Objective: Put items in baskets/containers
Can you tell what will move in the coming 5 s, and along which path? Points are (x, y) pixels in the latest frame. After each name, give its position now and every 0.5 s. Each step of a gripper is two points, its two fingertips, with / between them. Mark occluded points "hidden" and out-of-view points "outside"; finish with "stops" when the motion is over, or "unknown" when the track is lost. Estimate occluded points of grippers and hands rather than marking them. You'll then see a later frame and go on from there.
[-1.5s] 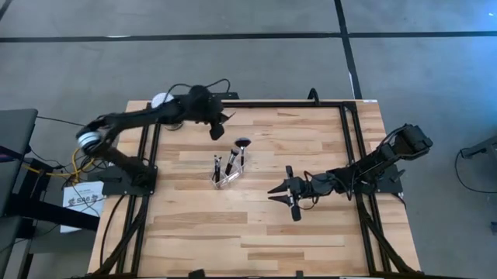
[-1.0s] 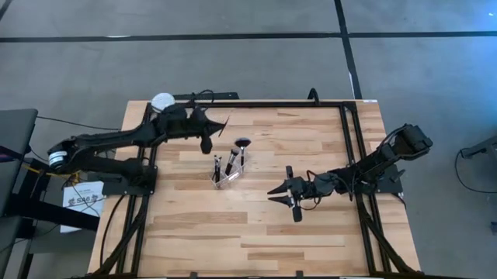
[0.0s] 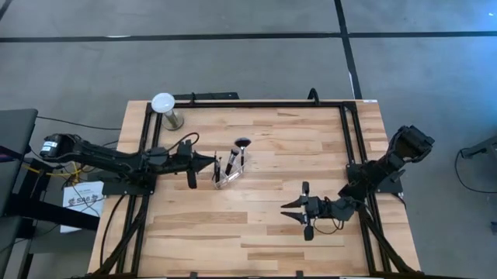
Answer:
robot's left gripper: (216, 160)/(216, 160) (212, 160)/(212, 161) (213, 163)/(213, 163) (214, 164)/(214, 165) (214, 165)/(215, 169) (216, 166)/(217, 170) (218, 161)/(218, 167) (224, 165)/(223, 171) (213, 163)/(212, 169) (206, 160)/(205, 166) (204, 166)/(204, 166)
robot's right gripper: (280, 212)/(280, 208) (280, 211)/(280, 206) (280, 211)/(281, 207) (281, 211)/(281, 207) (281, 211)/(281, 207) (278, 206)/(279, 202) (275, 184)/(276, 179) (277, 166)/(277, 164) (278, 163)/(278, 163) (288, 168)/(288, 168) (301, 172)/(301, 172)

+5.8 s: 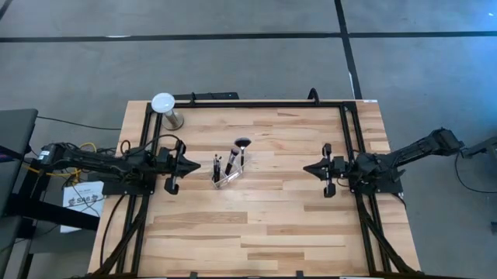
robot's left gripper: (201, 166)/(201, 166) (196, 166)/(196, 166) (192, 168)/(192, 168) (190, 174)/(190, 174) (191, 174)/(191, 174) stops
robot's right gripper: (303, 168)/(303, 168) (310, 167)/(310, 167) (312, 164)/(312, 164) stops

